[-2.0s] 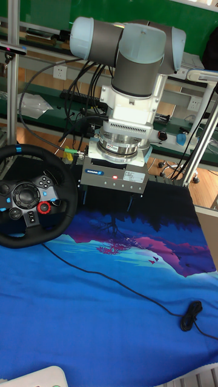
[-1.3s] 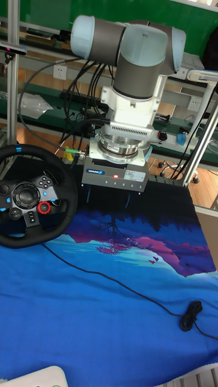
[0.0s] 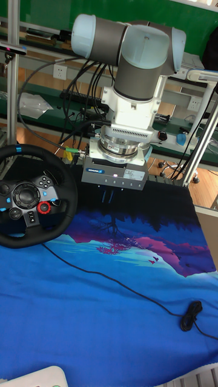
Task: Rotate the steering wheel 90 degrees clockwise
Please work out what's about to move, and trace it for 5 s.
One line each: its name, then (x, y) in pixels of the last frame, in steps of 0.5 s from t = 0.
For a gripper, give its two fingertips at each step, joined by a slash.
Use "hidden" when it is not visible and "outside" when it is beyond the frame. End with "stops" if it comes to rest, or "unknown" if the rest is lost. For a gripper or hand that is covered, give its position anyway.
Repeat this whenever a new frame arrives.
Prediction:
two-finger robot gripper: (103, 202)/(109, 203) (103, 202)/(108, 203) (104, 202)/(107, 202) (104, 202)/(107, 202) (104, 202)/(107, 202) (104, 202)/(107, 202) (104, 202)/(107, 203) (104, 202)/(107, 203) (103, 201)/(106, 202) (104, 201)/(107, 201) (99, 198)/(116, 199)

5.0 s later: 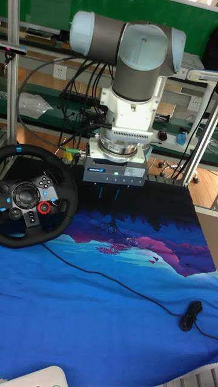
two-finger robot gripper: (99, 198)/(116, 199) (92, 192)/(110, 191) (82, 183)/(104, 180) (65, 168)/(83, 163) (60, 157)/(74, 152) (60, 155)/(74, 151) (55, 160)/(71, 154) (53, 164)/(70, 157) (64, 167)/(78, 161) (72, 169)/(86, 162) (80, 169)/(99, 157)

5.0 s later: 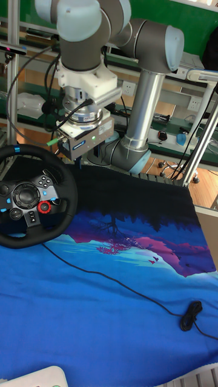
two-finger robot gripper: (80, 169)/(99, 157) (71, 171)/(89, 157) (74, 168)/(91, 157) (76, 165)/(93, 156) (66, 160)/(79, 153) (55, 155)/(66, 149) (46, 153)/(56, 147) (38, 154)/(50, 146) (30, 155)/(43, 145) (28, 157)/(40, 146) (30, 160)/(41, 147)

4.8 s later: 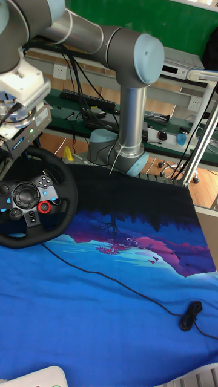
black steering wheel: (26, 196) (26, 196) (26, 196) (26, 197) (27, 197) (28, 200) (28, 201) (27, 196) stops
two-finger robot gripper: (28, 160)/(40, 147) (32, 161)/(41, 147) (35, 162)/(43, 147) (39, 163)/(46, 150) (42, 165)/(49, 152) (48, 170)/(55, 157) (52, 172)/(60, 159) (52, 167)/(61, 154) (41, 157)/(52, 143) (38, 157)/(49, 144) (35, 157)/(46, 145)

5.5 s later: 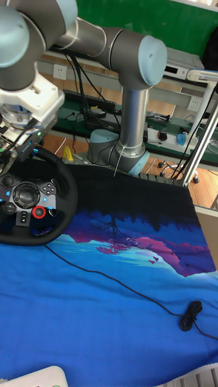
two-finger robot gripper: (32, 157)/(43, 145) (39, 160)/(50, 150) (44, 163)/(55, 153) (48, 164)/(59, 156) (50, 165)/(62, 156) (41, 162)/(55, 151) (33, 159)/(48, 145) (28, 158)/(44, 142) (35, 160)/(50, 147) (40, 163)/(54, 152) (45, 165)/(58, 155)

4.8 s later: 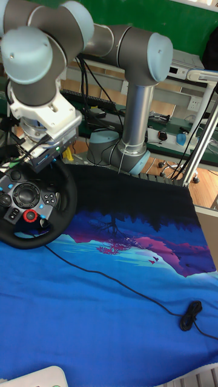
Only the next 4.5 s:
two-finger robot gripper: (43, 164)/(57, 154) (48, 166)/(61, 157) (52, 168)/(65, 160) (53, 168)/(66, 161) (41, 164)/(55, 154) (34, 163)/(49, 151) (28, 162)/(44, 149) (25, 162)/(41, 147) (28, 161)/(43, 149) (30, 160)/(44, 150)

